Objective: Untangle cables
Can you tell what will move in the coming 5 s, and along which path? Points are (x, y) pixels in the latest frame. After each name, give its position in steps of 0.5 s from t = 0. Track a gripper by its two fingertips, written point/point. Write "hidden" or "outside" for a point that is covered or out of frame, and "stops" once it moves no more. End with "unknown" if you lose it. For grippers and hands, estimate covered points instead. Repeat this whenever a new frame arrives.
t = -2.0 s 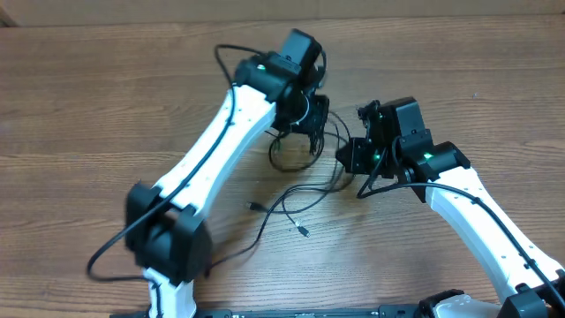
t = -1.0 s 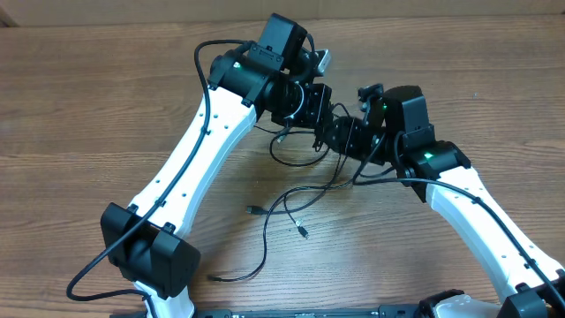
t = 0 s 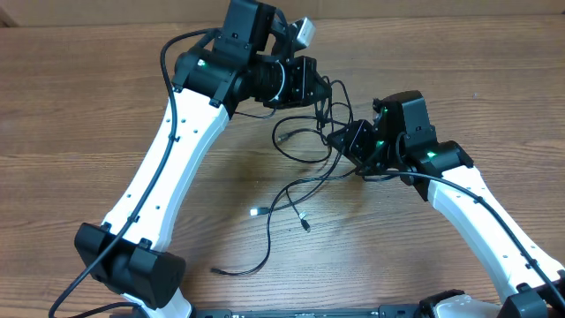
black USB cable: (314, 154) (313, 155) (311, 157) (313, 158) (319, 160) (325, 163) (311, 152) (309, 149) (309, 147) (303, 154) (301, 155)
thin black cable with white tag: (318, 154) (316, 155) (315, 155) (317, 156) (325, 159) (332, 163) (318, 150) (316, 144) (314, 142) (307, 150) (304, 151)
long black cable with silver plug: (297, 175) (296, 175) (295, 175) (297, 174) (303, 173) (309, 172) (298, 166) (295, 162) (295, 159) (291, 162) (290, 161)
robot's left gripper: (329, 91)/(329, 91) (327, 93)/(328, 93) (322, 103)/(322, 103) (331, 103)/(331, 103) (326, 97)/(327, 97) (293, 105)/(297, 104) (276, 125)/(293, 123) (270, 136)/(292, 131) (273, 134)/(297, 122) (284, 132)/(305, 111) (243, 131)/(272, 112)
robot's right gripper: (331, 139)/(340, 147) (326, 128)/(336, 134) (316, 117)/(326, 123) (313, 114)/(321, 119) (336, 146)/(336, 146) (346, 153)/(346, 153) (325, 129)/(325, 129) (320, 116)/(320, 116) (317, 107)/(317, 107) (315, 109)/(315, 109) (338, 147)/(347, 152)

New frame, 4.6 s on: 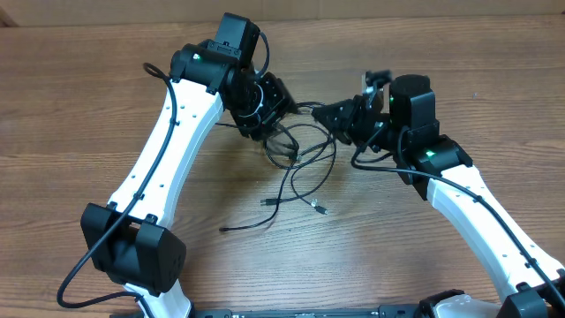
black USB cable: (302, 156) (301, 155) (300, 154) (300, 154) (300, 154) (300, 154) (300, 154) (300, 154) (304, 148) (307, 146) (298, 145)
robot's left gripper: (278, 130)/(297, 112) (240, 131)/(270, 112) (235, 141)/(261, 126) (241, 152)/(261, 140) (244, 148)/(258, 139) (245, 150)/(258, 142) (253, 151)/(253, 150) (253, 147)/(253, 147) (270, 117)/(270, 117) (301, 101)/(301, 101) (239, 105)/(239, 105)
robot's right gripper: (316, 114)/(316, 114) (339, 147)/(351, 152) (348, 152)/(367, 154) (350, 151)/(369, 152) (350, 151)/(369, 152) (350, 151)/(369, 152) (350, 151)/(369, 152) (345, 146)/(367, 147) (323, 141)/(343, 140) (318, 143)/(338, 143) (345, 149)/(371, 152)

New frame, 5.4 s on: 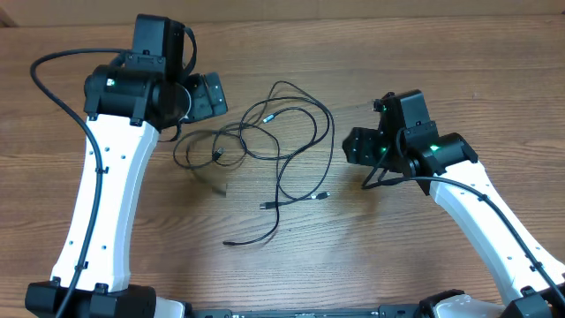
black USB cable: (272, 152) (272, 152) (272, 152) (272, 152) (276, 147) (285, 124) (292, 62) (251, 75) (138, 103) (80, 125) (59, 142)
thin black cable with white tag: (275, 146) (275, 146) (275, 146) (275, 146) (278, 145) (290, 139) (317, 119) (328, 111) stops
long black cable with silver plug: (282, 155) (282, 155) (282, 155) (282, 155) (282, 155) (286, 151) (305, 131) (313, 124) stops
robot's left gripper: (171, 117)/(218, 102) (171, 119)/(219, 105) (232, 96)/(273, 98) (259, 110)/(283, 112) (277, 120)/(277, 120) (312, 40)/(312, 40) outside outside (84, 25)/(85, 25) outside (22, 56)/(67, 22)

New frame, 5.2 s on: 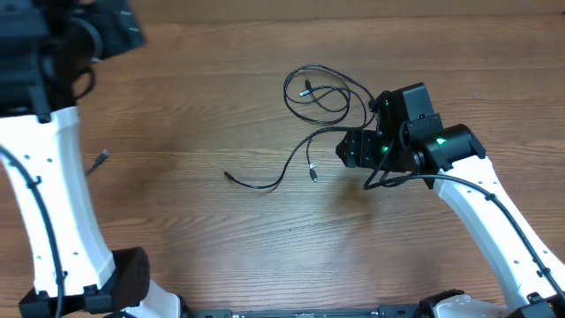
thin black cable with white tag: (328, 111) (328, 111) (328, 111) (328, 111) (328, 109) (326, 103) (298, 95) (231, 85) (146, 91) (155, 117) (179, 127)
long black cable with silver plug: (313, 124) (313, 124) (313, 124) (313, 124) (313, 124) (313, 124) (310, 128) (303, 136) (285, 147) (275, 149) (275, 149)
robot's left gripper: (88, 38)/(143, 20) (221, 60)/(268, 63) (305, 78)/(341, 93) (334, 111)/(359, 127) (328, 126)/(346, 137) (327, 132)/(327, 132) (282, 69)/(283, 69) (131, 18)/(131, 18) outside outside (158, 64)/(159, 63)
robot's right gripper: (341, 152)/(371, 155) (390, 149)/(429, 174) (420, 157)/(456, 187) stops

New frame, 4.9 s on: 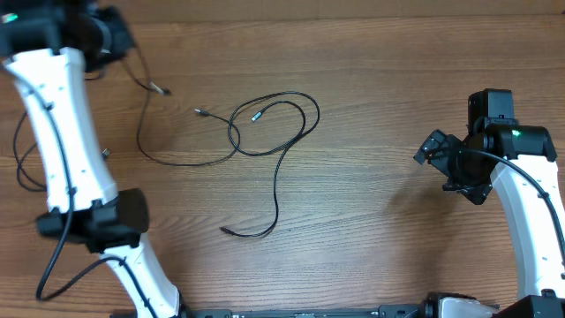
thin black cable with white tag: (175, 125) (194, 134) (196, 150) (201, 143) (201, 143) (199, 143) (199, 143) (199, 145) (200, 148) (190, 134) (178, 115)
long black cable with silver plug: (275, 149) (275, 149) (275, 149) (275, 149) (275, 149) (275, 149) (275, 149) (275, 149) (275, 149) (261, 147) (244, 144)
robot's left gripper: (131, 51)/(132, 51) (219, 99)/(220, 99) (194, 144)/(194, 144) (203, 143)/(213, 145) (210, 145)/(226, 148) (220, 142)/(244, 158) (218, 146)/(239, 164) (216, 161)/(235, 175) (225, 168)/(225, 168) (222, 122)/(222, 122) (180, 66)/(180, 66)

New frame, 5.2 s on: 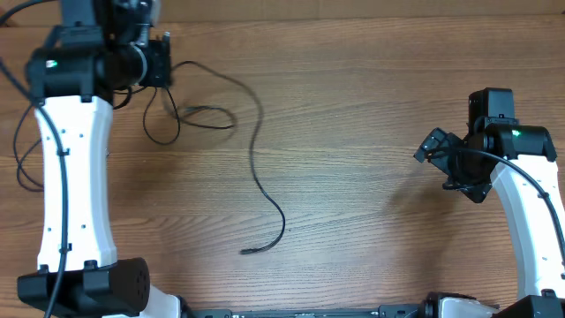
thin black cable with white tag: (173, 108) (197, 109) (221, 110) (230, 117) (149, 112) (105, 129) (86, 157) (73, 182) (70, 186) stops
long black cable with silver plug: (237, 143) (242, 150) (247, 157) (251, 163) (245, 166) (241, 168) stops
robot's left gripper: (165, 62)/(166, 62) (198, 58)/(198, 58) (219, 63)/(219, 63) (247, 76)/(247, 76) (149, 54)/(150, 54) (74, 64)/(75, 63) (27, 106)/(30, 104) (36, 119)/(74, 90) (153, 87)/(197, 74) (219, 118)/(261, 118) (242, 148)/(276, 153)

